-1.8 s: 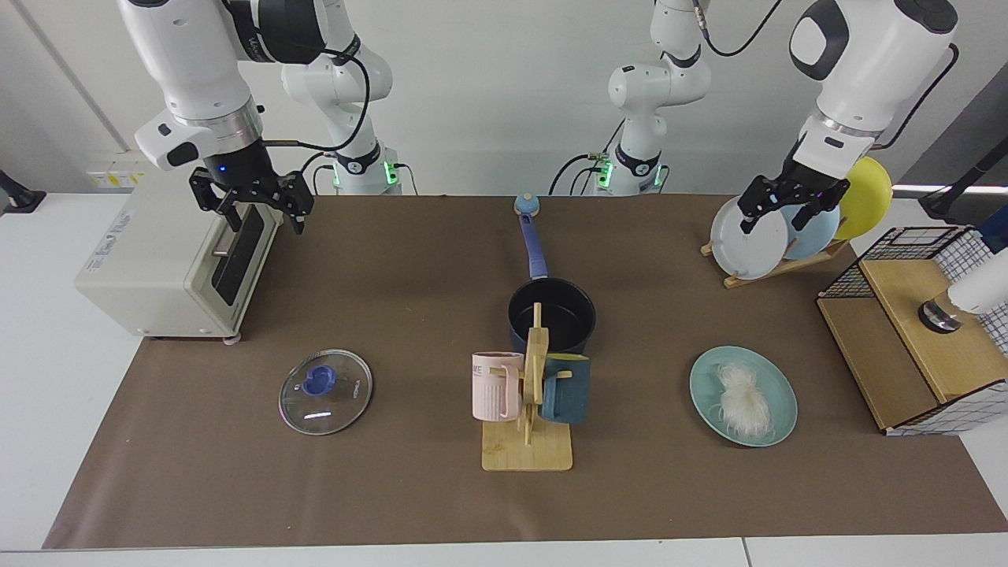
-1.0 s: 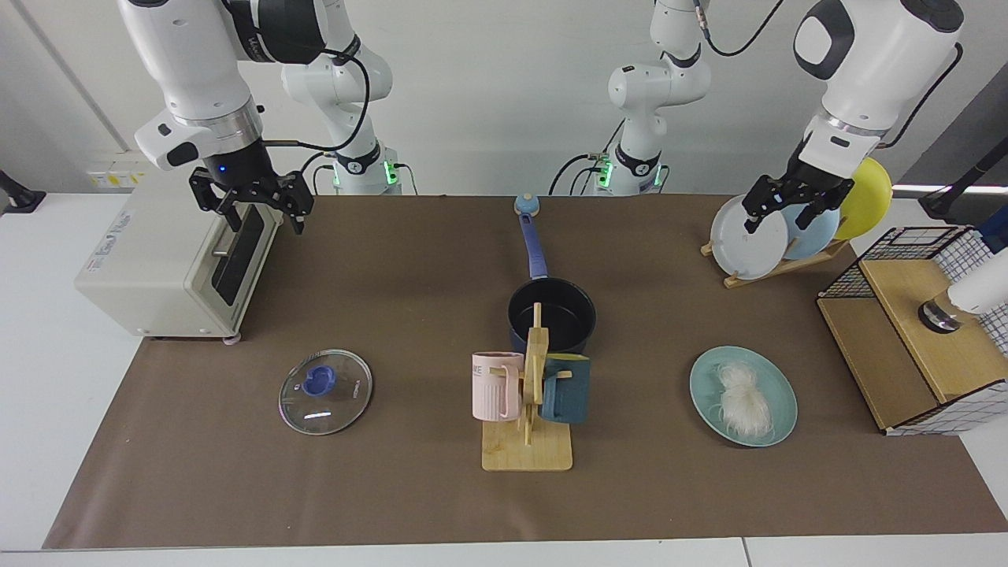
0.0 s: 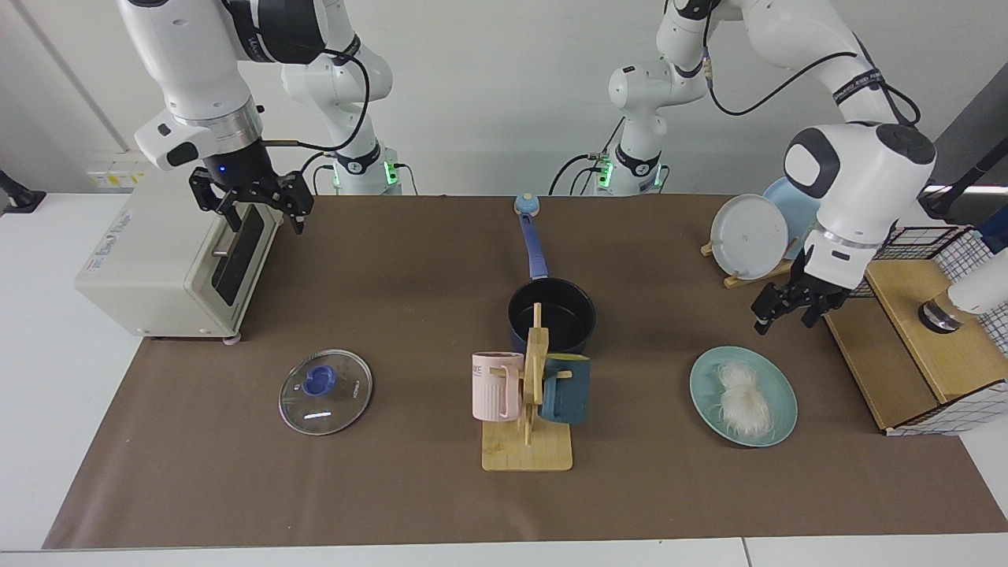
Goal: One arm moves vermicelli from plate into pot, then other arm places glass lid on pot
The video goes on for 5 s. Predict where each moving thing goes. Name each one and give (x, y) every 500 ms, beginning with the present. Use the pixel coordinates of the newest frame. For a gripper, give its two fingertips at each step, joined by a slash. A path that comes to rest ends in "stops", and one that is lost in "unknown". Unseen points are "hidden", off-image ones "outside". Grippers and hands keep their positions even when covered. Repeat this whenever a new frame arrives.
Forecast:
white vermicelli bundle: (742, 400) (742, 400) (742, 402) (744, 404) (746, 379) (711, 323) (597, 307) (555, 316) (550, 325) stops
robot's left gripper: (762, 329)/(805, 322) (734, 387)/(777, 379) (733, 402)/(774, 394) (719, 412)/(759, 404) (730, 398)/(751, 394) (699, 331)/(720, 326) (556, 306)/(576, 304) (537, 314)/(556, 313) (534, 327)/(558, 324) (577, 325)/(617, 316) (684, 308)/(727, 296)
robot's right gripper: (242, 229)/(299, 231) (239, 227)/(296, 230) (244, 248)/(302, 249) (273, 347)/(328, 347) (288, 385)/(339, 385) (297, 389)/(345, 389) (301, 390)/(348, 389) (296, 382)/(343, 381) (303, 378)/(349, 376) (304, 378)/(345, 377) (308, 379)/(338, 378)

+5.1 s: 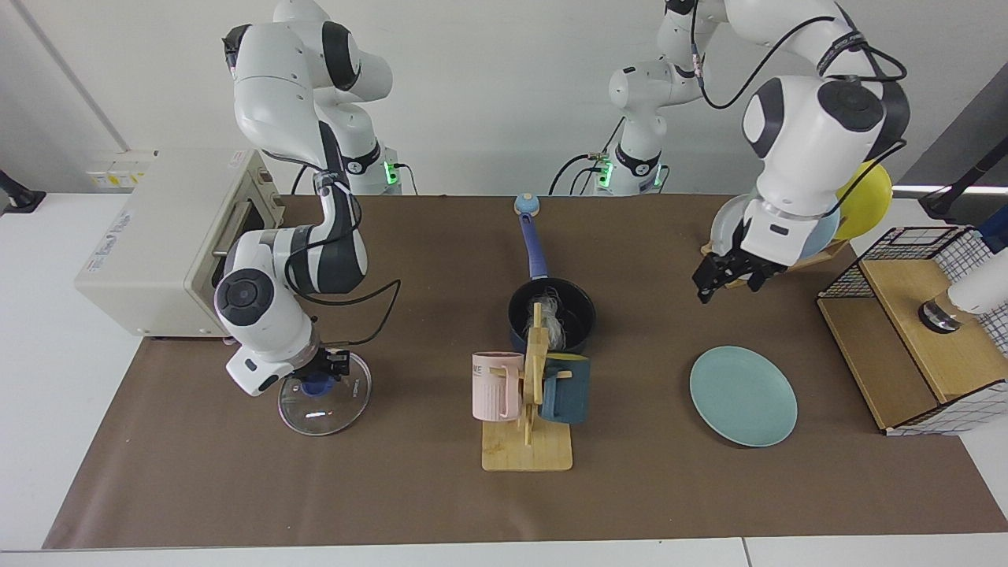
glass lid with blue knob: (324, 392) (358, 351) (427, 306) (521, 287) (535, 315) (546, 319) stops
robot's left gripper: (703, 300)/(748, 289) (760, 265)/(806, 260) (758, 259)/(802, 255) (760, 255)/(804, 251) (760, 254)/(805, 250) (748, 249)/(795, 247) stops
robot's right gripper: (308, 379)/(338, 378) (318, 350)/(351, 348) (422, 282)/(454, 282) (513, 266)/(543, 267) (520, 306)/(550, 308) (534, 302)/(564, 302) (537, 302)/(566, 302) (538, 300)/(567, 300) (536, 299)/(569, 299) (531, 296)/(577, 297) (525, 300)/(572, 301)

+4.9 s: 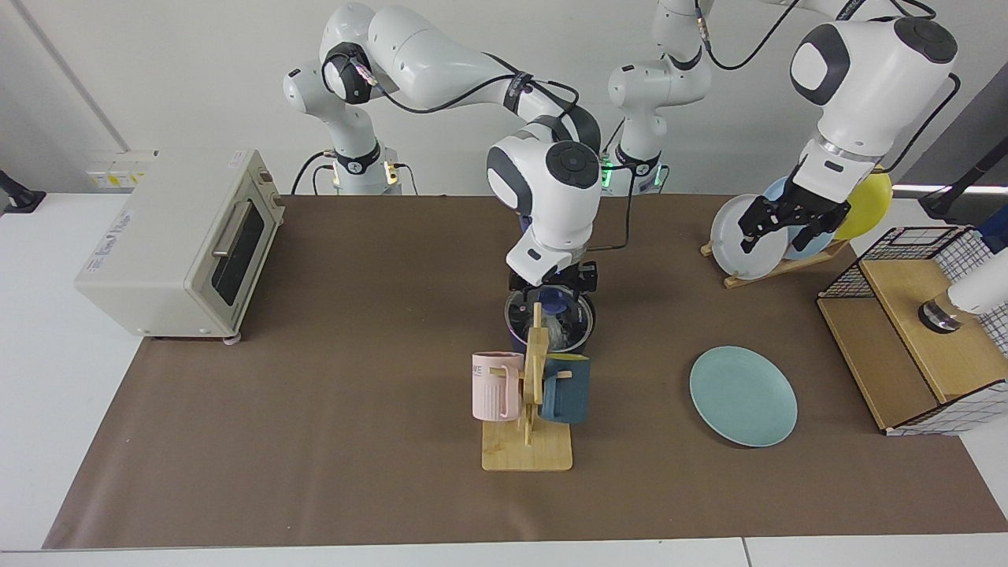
robot's right gripper: (528, 299)/(574, 299) (523, 318)/(558, 319) (541, 327)/(541, 327) (538, 338)/(539, 338) (538, 340)/(539, 340) (538, 339)/(539, 339) (537, 340)/(538, 340) (532, 339)/(536, 339) (504, 305)/(551, 306) (422, 237)/(478, 240) (299, 228)/(353, 229)

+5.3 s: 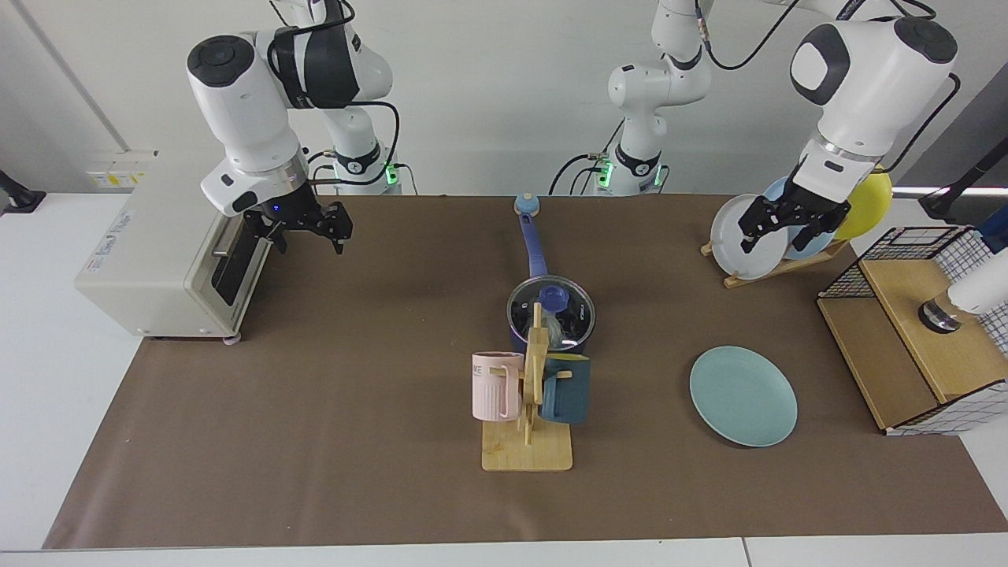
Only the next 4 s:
robot's right gripper: (287, 251)/(339, 251) (284, 270)/(336, 270) (284, 270)/(336, 270) (284, 268)/(336, 269) (281, 268)/(332, 269) (279, 268)/(331, 269) (281, 268)/(332, 269) (279, 265)/(331, 266) (265, 243)/(318, 245)

